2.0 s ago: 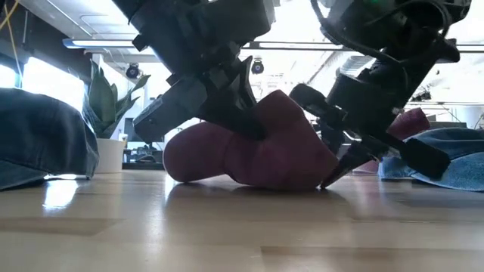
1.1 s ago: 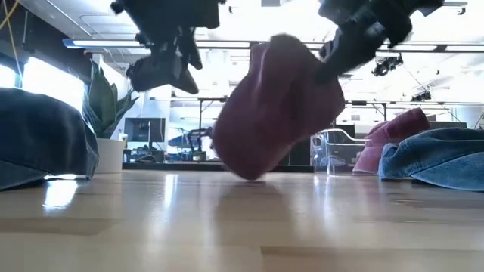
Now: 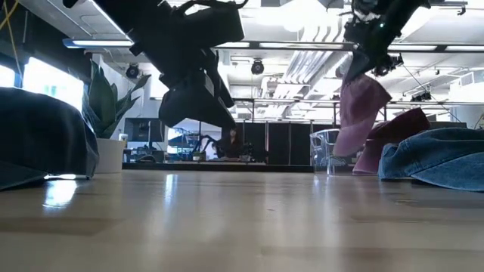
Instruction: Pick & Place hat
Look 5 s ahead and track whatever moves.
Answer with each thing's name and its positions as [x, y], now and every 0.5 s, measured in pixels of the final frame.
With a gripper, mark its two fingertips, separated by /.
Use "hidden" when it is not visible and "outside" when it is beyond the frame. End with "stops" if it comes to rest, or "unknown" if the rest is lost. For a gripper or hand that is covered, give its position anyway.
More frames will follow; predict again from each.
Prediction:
maroon baseball cap: [360, 110] [366, 132] [371, 139] [373, 143] stops
robot's left gripper: [232, 106]/[234, 126] [234, 114]/[236, 133] [234, 114]/[235, 133] [234, 114]/[236, 133] [235, 114]/[236, 134] [235, 114]/[236, 134] [235, 114]/[236, 134] [232, 125]/[233, 144] [232, 125]/[232, 143] [119, 79]/[99, 81] [69, 78]/[51, 81]
robot's right gripper: [348, 79]/[348, 80] [364, 102]/[364, 102] [374, 104]/[378, 102] [368, 84]/[371, 86] [389, 130]/[390, 130] [383, 120]/[384, 120] [350, 118]/[350, 118] [375, 126]/[376, 126] [354, 87]/[354, 87] [327, 90]/[327, 90] [331, 93]/[331, 93]

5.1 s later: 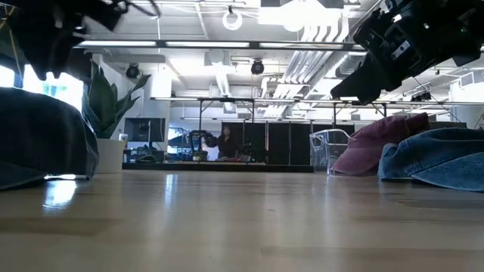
dark blue denim cap: [36, 140] [43, 141] [63, 143] [139, 111] [255, 97] [289, 156] [288, 159] [288, 163] [287, 165] [287, 164] [302, 165]
robot's left gripper: [58, 79]/[43, 81] [46, 118]/[26, 118] [83, 127]/[68, 125] [165, 78]/[165, 78] [220, 77]/[220, 77] [286, 152]/[283, 152] [279, 119]/[276, 122] [229, 172]/[233, 181] [235, 102]/[239, 109] [186, 128]/[193, 136] [207, 159]/[215, 166]
robot's right gripper: [331, 93]/[331, 94] [332, 92]/[332, 92] [332, 92]/[332, 92] [331, 92]/[331, 92] [335, 96]/[335, 97] [335, 96]/[334, 97] [353, 93]/[342, 101] [382, 174]/[367, 175] [354, 122]/[340, 123] [301, 113]/[296, 115] [284, 148]/[276, 149]

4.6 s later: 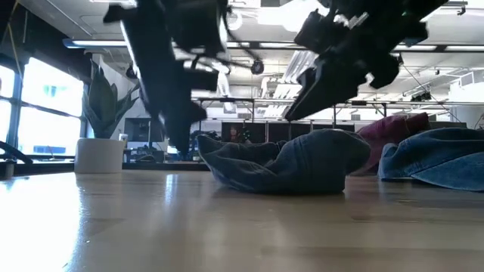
dark blue denim cap: [287, 164] [306, 165] [309, 162] [307, 155] [321, 164] [313, 162] [292, 162] [281, 161] [272, 163] [278, 165] [291, 165]
robot's left gripper: [179, 143]/[186, 153] [215, 156]/[223, 162] [230, 148]/[238, 153] [246, 144]/[253, 147] [241, 122]/[248, 126] [269, 72]/[274, 68] [231, 139]/[238, 145] [199, 105]/[206, 112] [202, 158]/[208, 164] [241, 151]/[247, 151] [225, 142]/[233, 144]
robot's right gripper: [293, 119]/[287, 120] [282, 149]/[276, 150] [283, 126]/[282, 127] [262, 123]/[261, 122] [279, 147]/[273, 144] [353, 99]/[340, 106] [403, 147]/[381, 154] [413, 120]/[385, 130] [357, 146]/[343, 147] [324, 158]/[319, 158] [369, 171]/[364, 171]

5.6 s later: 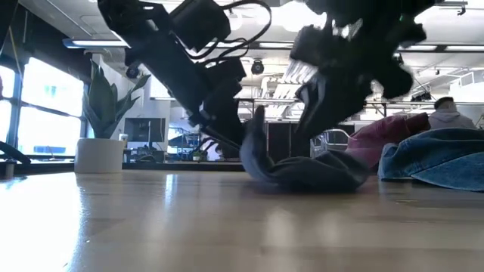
dark blue denim cap: [301, 165] [310, 167] [311, 164] [307, 160] [314, 163] [321, 168] [320, 169] [333, 171] [350, 173] [340, 174] [318, 172]
robot's left gripper: [242, 147]/[250, 148] [248, 161]/[254, 162] [249, 161]/[255, 163] [257, 159]/[260, 159] [259, 159]/[260, 159] [257, 161]/[257, 161] [234, 158]/[237, 162] [242, 166]/[245, 175] [250, 168]/[253, 176] [252, 169]/[254, 176] [255, 169]/[258, 175]
robot's right gripper: [301, 141]/[295, 141] [277, 166]/[267, 158] [271, 154]/[270, 153] [260, 130]/[260, 129] [267, 156]/[263, 150] [300, 84]/[289, 83] [326, 140]/[314, 139] [294, 175]/[290, 172] [305, 172]/[289, 167] [316, 193]/[294, 180] [288, 169]/[287, 168]

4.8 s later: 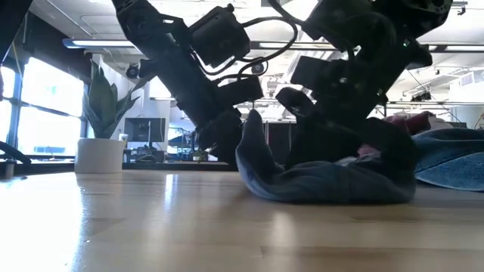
dark blue denim cap: [324, 174] [313, 170] [315, 169] [318, 168] [318, 168] [318, 168] [318, 169] [305, 167] [290, 163] [293, 161] [296, 159]
robot's left gripper: [254, 170]/[256, 176] [256, 170]/[258, 175] [262, 169]/[263, 173] [261, 169]/[262, 173] [249, 172]/[250, 179] [237, 108]/[239, 113] [301, 114]/[302, 106] [243, 164]/[243, 172] [294, 112]/[294, 111] [280, 187]/[281, 192] [291, 148]/[292, 154]
robot's right gripper: [294, 178]/[289, 174] [285, 148]/[284, 148] [281, 156]/[281, 156] [309, 121]/[297, 116] [327, 171]/[315, 168] [391, 147]/[361, 142] [406, 175]/[377, 165] [381, 170]/[379, 169] [360, 148]/[360, 148] [390, 146]/[389, 146] [389, 134]/[388, 134]

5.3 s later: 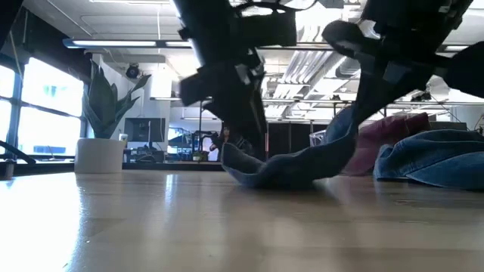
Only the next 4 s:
dark blue denim cap: [298, 157] [307, 161] [316, 165] [326, 164] [344, 166] [345, 166] [342, 165] [328, 126] [318, 94]
robot's left gripper: [263, 132]/[259, 143] [264, 134]/[261, 145] [288, 174]/[285, 190] [272, 172]/[269, 183] [269, 169]/[269, 169] [274, 163]/[274, 163] [280, 162]/[280, 162] [242, 127]/[236, 142] [206, 139]/[206, 156]
robot's right gripper: [357, 122]/[357, 121] [372, 99]/[353, 93] [364, 179]/[341, 164] [360, 173]/[358, 172] [409, 189]/[404, 188] [380, 151]/[356, 145] [367, 189]/[351, 177] [348, 166]/[344, 163] outside/[342, 0]

